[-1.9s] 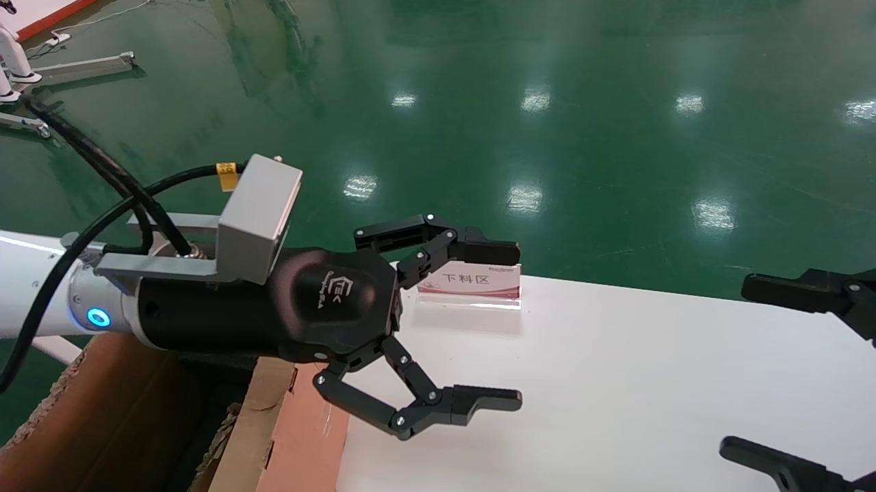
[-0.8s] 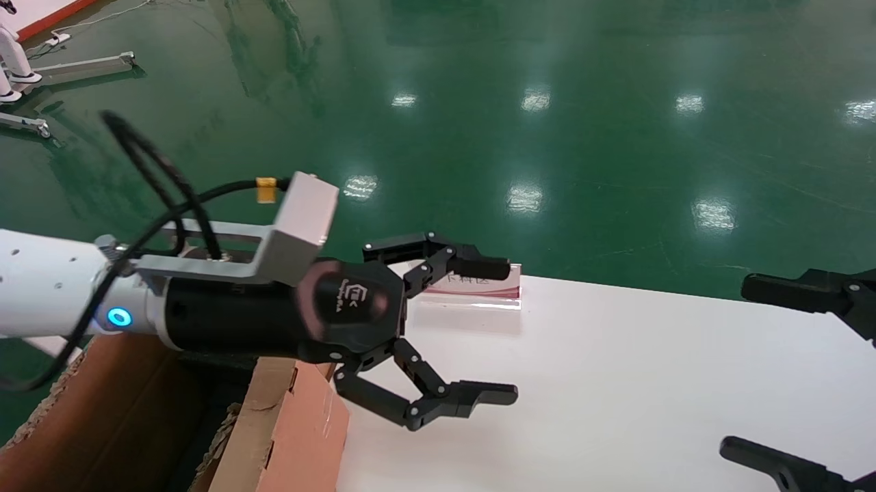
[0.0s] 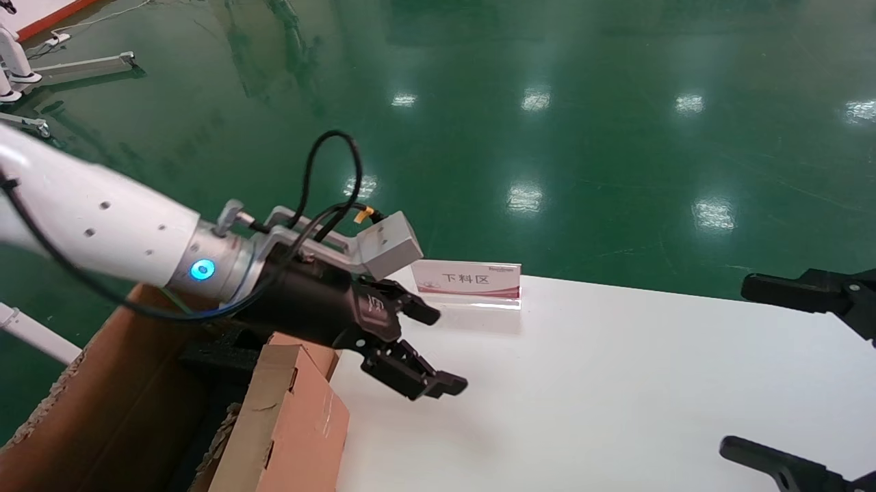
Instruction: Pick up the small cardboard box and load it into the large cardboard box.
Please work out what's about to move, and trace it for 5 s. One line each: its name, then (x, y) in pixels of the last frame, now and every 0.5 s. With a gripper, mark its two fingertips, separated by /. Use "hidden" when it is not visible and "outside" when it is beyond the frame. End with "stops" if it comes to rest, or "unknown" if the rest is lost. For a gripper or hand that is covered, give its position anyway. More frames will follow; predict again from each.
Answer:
small cardboard box: (279, 440) (279, 440) (279, 440) (279, 440) (279, 440) (279, 440) (279, 440) (279, 439) (279, 432) (279, 425) (290, 379)
robot's left gripper: (447, 378)/(430, 322) (400, 355)/(368, 315) (344, 345)/(302, 312) (299, 377)/(252, 345) (295, 419)/(246, 390) (301, 440)/(252, 411) (303, 445)/(254, 416) (303, 446)/(255, 417) (301, 445)/(259, 420) (294, 440)/(271, 426) (304, 372)/(290, 365)
robot's right gripper: (730, 448)/(745, 284) (730, 448)/(745, 284) (730, 448)/(745, 284) (730, 448)/(745, 284) (730, 448)/(745, 284) (730, 448)/(745, 284) (730, 448)/(745, 284) (729, 446)/(745, 284) (717, 426)/(732, 293) (702, 386)/(711, 317) (699, 358)/(702, 340)

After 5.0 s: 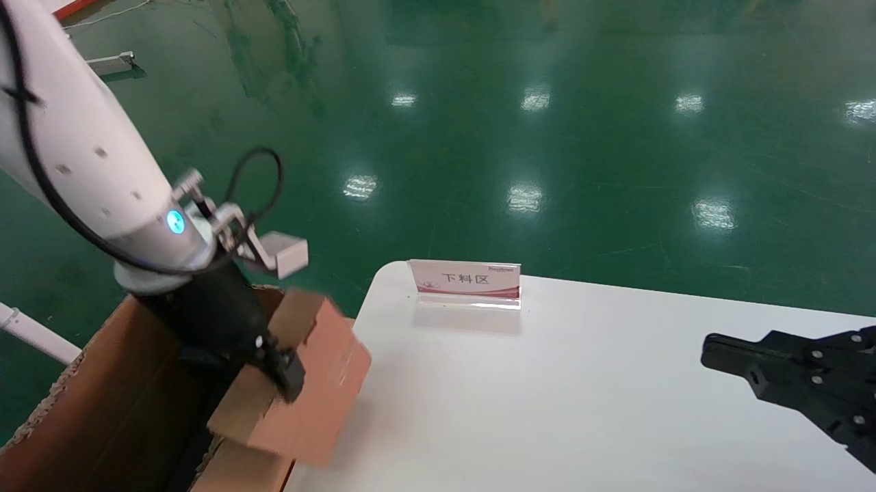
small cardboard box: (290, 379) (285, 218) (246, 179) (124, 280) (55, 368) (59, 401) (82, 417) (100, 423) (106, 409) stops
robot's left gripper: (304, 372)/(290, 365) (293, 231)/(279, 226) (244, 204)/(229, 197) (125, 329)/(106, 318) (7, 396)/outside (38, 417)/(20, 408) (76, 430)/(61, 423) (96, 437)/(82, 431) (108, 412)/(95, 406) (105, 404)/(91, 397) (98, 409)/(82, 403)
robot's right gripper: (699, 358)/(702, 340) (699, 353)/(701, 345) (699, 357)/(702, 341) (701, 382)/(709, 320) (715, 422)/(729, 295) (729, 445)/(744, 284) stops

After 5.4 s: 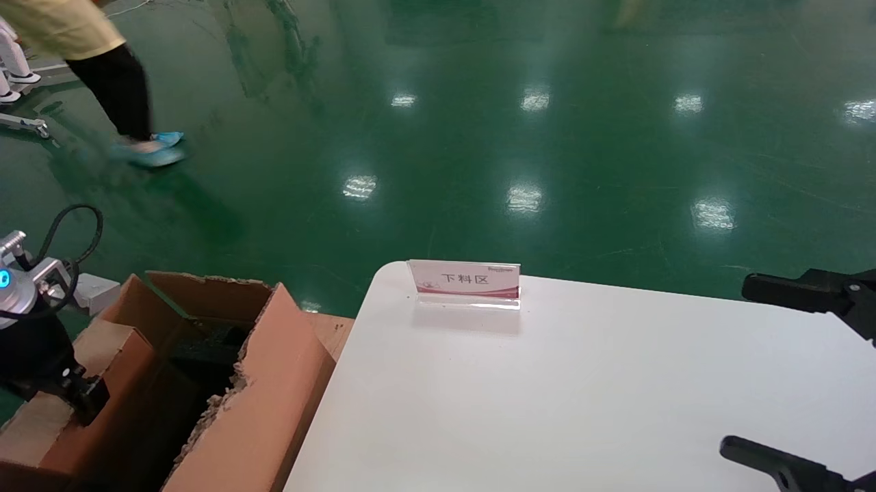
small cardboard box: (104, 409) (104, 409) (105, 409) (115, 424) (148, 449) (167, 458) stops
robot's left gripper: (99, 414)/(83, 408) (104, 414)/(89, 409) (103, 411)/(87, 405) (108, 411)/(79, 402) (120, 410)/(73, 394) (169, 378)/(120, 355) (248, 343)/(213, 311) (297, 342)/(270, 302) (326, 349)/(304, 304) (370, 367)/(355, 314) (415, 388)/(405, 326)

